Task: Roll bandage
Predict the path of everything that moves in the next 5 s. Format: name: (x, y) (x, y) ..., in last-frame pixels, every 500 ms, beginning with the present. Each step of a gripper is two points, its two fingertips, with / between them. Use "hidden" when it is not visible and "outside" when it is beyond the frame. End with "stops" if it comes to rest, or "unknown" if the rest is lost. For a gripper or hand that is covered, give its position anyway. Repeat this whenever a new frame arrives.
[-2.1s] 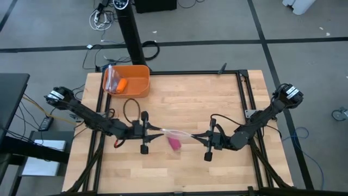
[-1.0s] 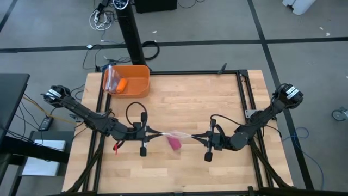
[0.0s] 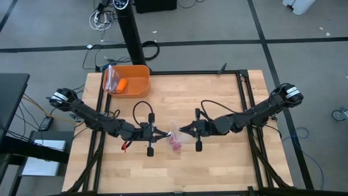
pink bandage roll: (173, 140) (173, 140) (173, 140) (173, 140) (173, 140) (173, 140) (173, 140) (173, 139) (176, 136) (177, 114) (176, 118)
clear zip bag: (178, 137) (176, 138) (176, 136) (176, 133) (167, 114) (169, 113) (168, 112) (167, 112) (167, 111) (166, 112) (157, 109)
robot's left gripper: (171, 135)/(171, 135) (173, 134)/(173, 134) (170, 129)/(170, 129) (167, 123)/(167, 123) (163, 115)/(163, 115) (157, 113)/(157, 113) stops
robot's right gripper: (179, 130)/(179, 130) (179, 131)/(179, 131) (183, 132)/(183, 130) (185, 135)/(186, 128) (192, 134)/(194, 124) (183, 148)/(187, 138) (172, 147)/(178, 138) (175, 143)/(178, 139) (180, 141)/(181, 138) (182, 120)/(183, 118) (182, 123)/(183, 121)

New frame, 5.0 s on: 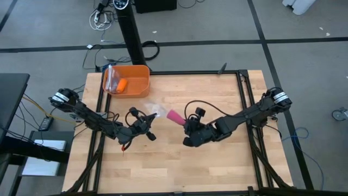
pink bandage roll: (176, 118) (177, 117) (177, 116) (177, 115) (176, 114) (174, 120) (174, 119) (173, 118) (174, 121) (180, 135) (183, 140)
clear zip bag: (157, 109) (161, 110) (164, 110) (165, 111) (165, 111) (156, 108) (152, 108) (152, 103) (160, 107) (168, 115) (172, 121)
robot's left gripper: (157, 114)/(157, 114) (157, 114)/(157, 114) (157, 114)/(157, 114) (157, 114)/(157, 114) (157, 114)/(157, 114) (157, 114)/(157, 114) (158, 116)/(158, 116) (162, 120)/(162, 120) (160, 119)/(160, 119) (161, 120)/(161, 120) (163, 124)/(163, 124)
robot's right gripper: (182, 123)/(183, 121) (183, 126)/(184, 124) (183, 124)/(184, 122) (183, 121)/(184, 119) (183, 119)/(183, 117) (181, 124)/(181, 122) (179, 123)/(180, 121) (175, 123)/(175, 121) (180, 123)/(180, 121) (188, 142)/(188, 139) (187, 149)/(188, 142)

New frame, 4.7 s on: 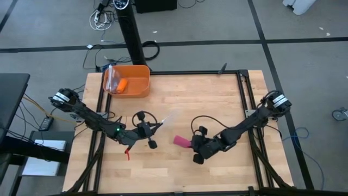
pink bandage roll: (183, 142) (183, 139) (184, 136) (184, 133) (184, 132) (184, 131) (183, 131) (183, 131) hidden hidden hidden
clear zip bag: (171, 118) (172, 123) (173, 127) (172, 128) (172, 128) (173, 128) (171, 129) (172, 130) (172, 132) (173, 134) (172, 136)
robot's left gripper: (162, 123)/(162, 123) (162, 125)/(162, 125) (163, 130)/(163, 130) (164, 129)/(164, 129) (164, 129)/(164, 130) (162, 125)/(164, 129) (173, 132)/(172, 136) (174, 124)/(173, 128) (171, 124)/(171, 125) (170, 127)/(170, 127) (172, 131)/(172, 131)
robot's right gripper: (188, 146)/(188, 143) (186, 150)/(187, 141) (179, 133)/(180, 128) (177, 132)/(178, 128) (177, 128)/(177, 128) (179, 124)/(179, 123) (176, 125)/(176, 125) (176, 127)/(176, 127) (177, 130)/(177, 130) stops

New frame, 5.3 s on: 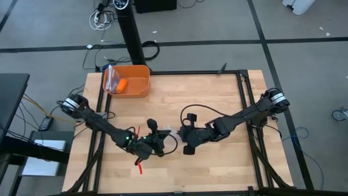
clear zip bag: (171, 137) (171, 141) (171, 141) (166, 143) (165, 146) (164, 149) (163, 151) (163, 154) stops
robot's left gripper: (171, 131)/(171, 131) (169, 136)/(169, 136) (168, 138)/(168, 138) (165, 140)/(165, 140) (166, 141)/(165, 141) (164, 145)/(164, 145) (162, 149)/(162, 149) (164, 150)/(163, 150) stops
robot's right gripper: (177, 133)/(177, 133) (177, 129)/(177, 129) (176, 131)/(177, 126) (173, 143)/(173, 141) (168, 140)/(168, 140) (168, 142)/(168, 142) (170, 145)/(170, 145) (166, 149)/(166, 148) (166, 154)/(166, 154) (163, 152)/(163, 152) (167, 146)/(167, 146)

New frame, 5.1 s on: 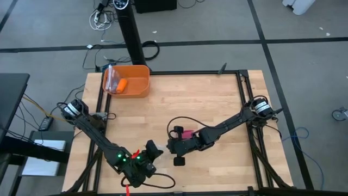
pink bandage roll: (185, 134) (185, 134) (185, 134) (185, 134) (184, 133) (183, 136) (181, 138) (178, 139) (179, 142) (180, 145) (177, 149)
clear zip bag: (162, 154) (164, 148) (166, 143) (165, 142) (164, 143) (165, 146) (166, 147) (167, 149) (169, 151) (171, 154) (170, 157)
robot's left gripper: (163, 152)/(163, 152) (161, 146)/(161, 146) (161, 141)/(161, 141) (159, 140)/(159, 140) (159, 139)/(159, 140) (160, 142)/(160, 142) (162, 142)/(162, 142) (165, 140)/(165, 141) (168, 140)/(168, 141) (173, 139)/(173, 140) (176, 143)/(176, 143)
robot's right gripper: (167, 146)/(167, 146) (168, 143)/(168, 142) (176, 137)/(176, 134) (190, 140)/(190, 131) (188, 138)/(189, 129) (188, 140)/(188, 138) (181, 141)/(181, 139) (185, 139)/(185, 137) (186, 140)/(186, 138) (186, 143)/(186, 142) (183, 148)/(183, 145)

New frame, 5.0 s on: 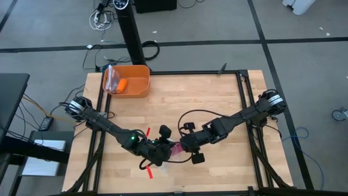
pink bandage roll: (177, 149) (177, 152) (179, 152) (184, 147) (181, 137) (180, 131) (178, 130) (176, 130) (173, 130) (176, 131) (178, 132)
clear zip bag: (170, 157) (172, 158) (174, 158) (181, 157) (179, 148) (179, 143) (176, 140) (174, 139) (175, 140) (178, 140) (180, 140)
robot's left gripper: (176, 143)/(176, 143) (180, 145)/(180, 145) (181, 145)/(181, 145) (179, 142)/(179, 142) (175, 131)/(175, 131) (173, 127)/(173, 127) (170, 129)/(171, 129) (168, 129)/(169, 130) (165, 131)/(168, 136) (162, 133)/(165, 138) (163, 140)/(164, 146)
robot's right gripper: (183, 148)/(183, 145) (182, 152)/(181, 148) (184, 153)/(183, 147) (185, 145)/(185, 136) (189, 142)/(191, 132) (181, 145)/(186, 137) (182, 136)/(182, 136) (181, 135)/(181, 135) (182, 134)/(182, 134) (185, 131)/(185, 131) (190, 140)/(190, 140)

